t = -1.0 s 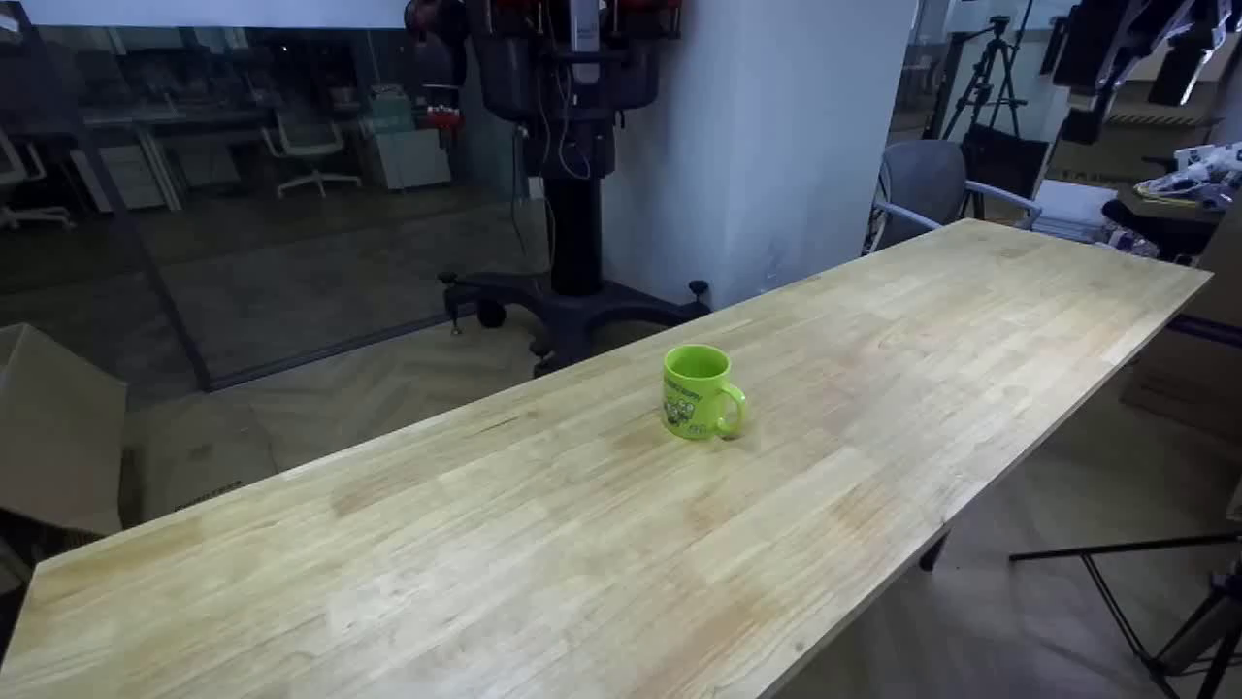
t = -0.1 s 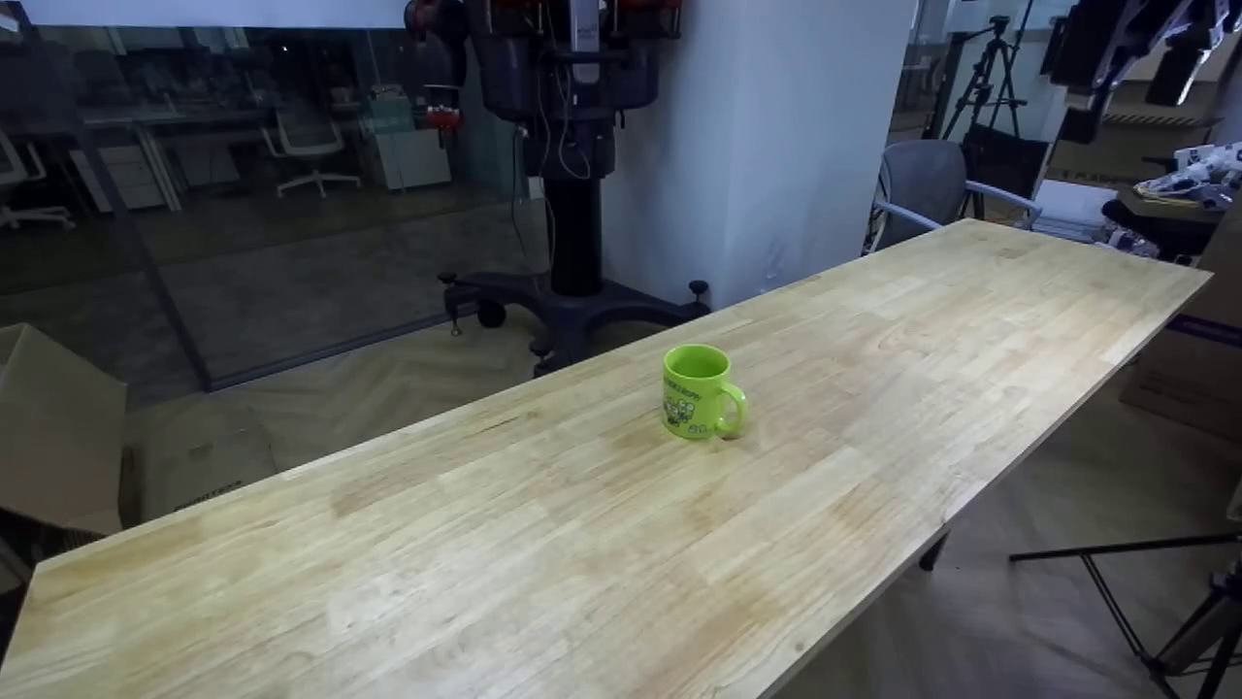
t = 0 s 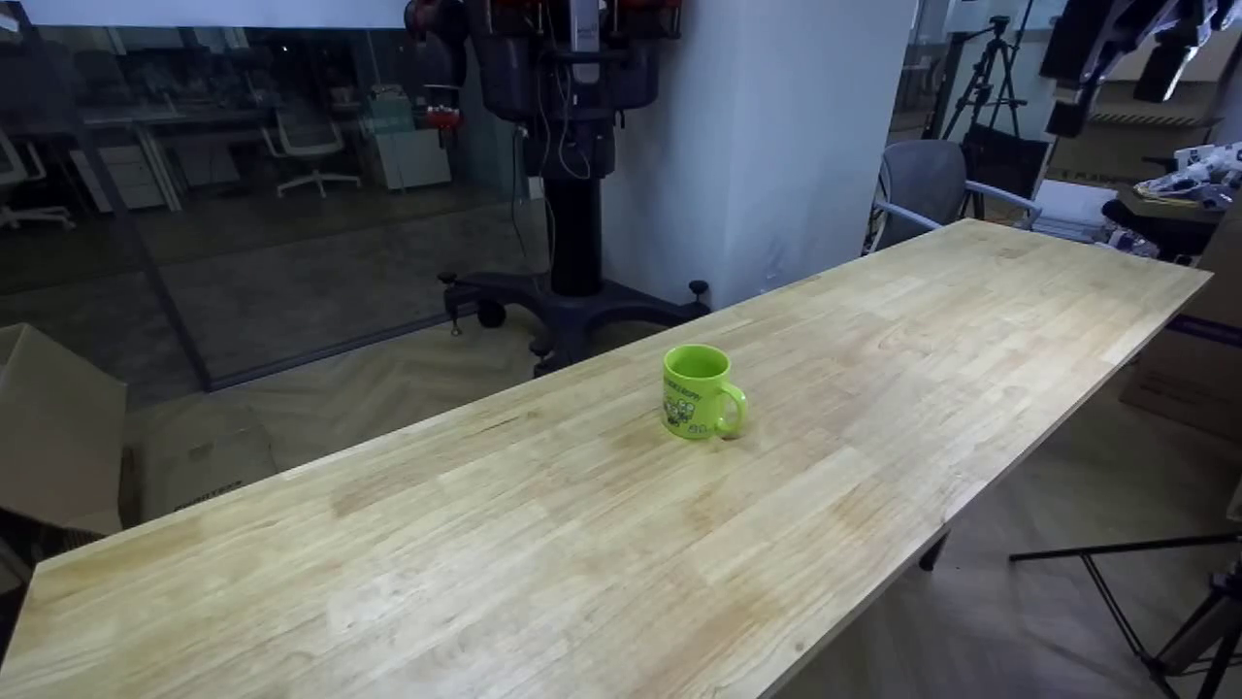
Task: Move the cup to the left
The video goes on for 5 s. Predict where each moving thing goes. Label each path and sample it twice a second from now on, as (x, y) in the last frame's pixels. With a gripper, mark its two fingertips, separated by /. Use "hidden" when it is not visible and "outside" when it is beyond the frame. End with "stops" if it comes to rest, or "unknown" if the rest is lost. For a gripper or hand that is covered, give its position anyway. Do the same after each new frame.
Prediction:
gripper: (1143, 96)/(1063, 129) (979, 68)/(912, 81) (831, 150)/(788, 151) (810, 176)/(771, 182) (779, 207)/(745, 226) (695, 267)/(661, 288) (679, 285)/(644, 309) (682, 314)/(651, 345) (692, 351)/(661, 385) (707, 373)/(679, 406) (705, 389)/(692, 405)

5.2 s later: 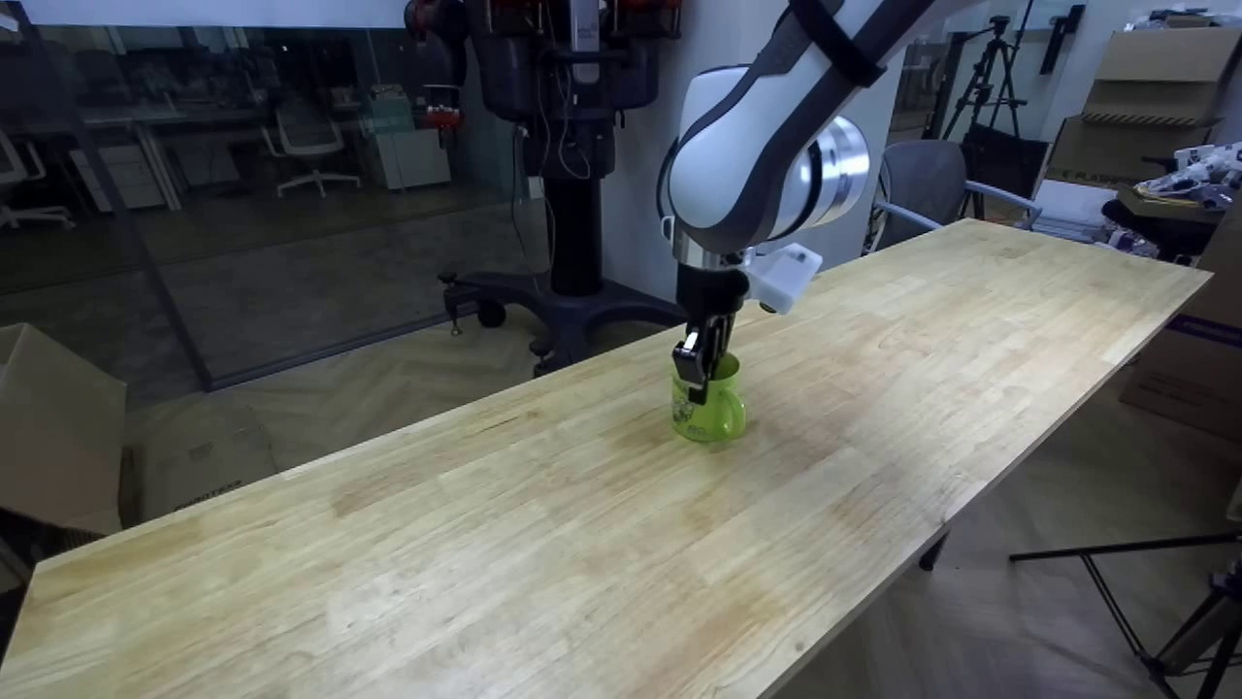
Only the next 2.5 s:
green mug with printed design: (706, 396) (708, 398) (710, 403) (725, 445) (721, 476) (716, 481)
gripper: (702, 394)/(695, 402) (698, 396)/(696, 400) (699, 397)/(697, 401) (716, 443)/(714, 448) (705, 479)/(702, 485) (704, 476)/(697, 487)

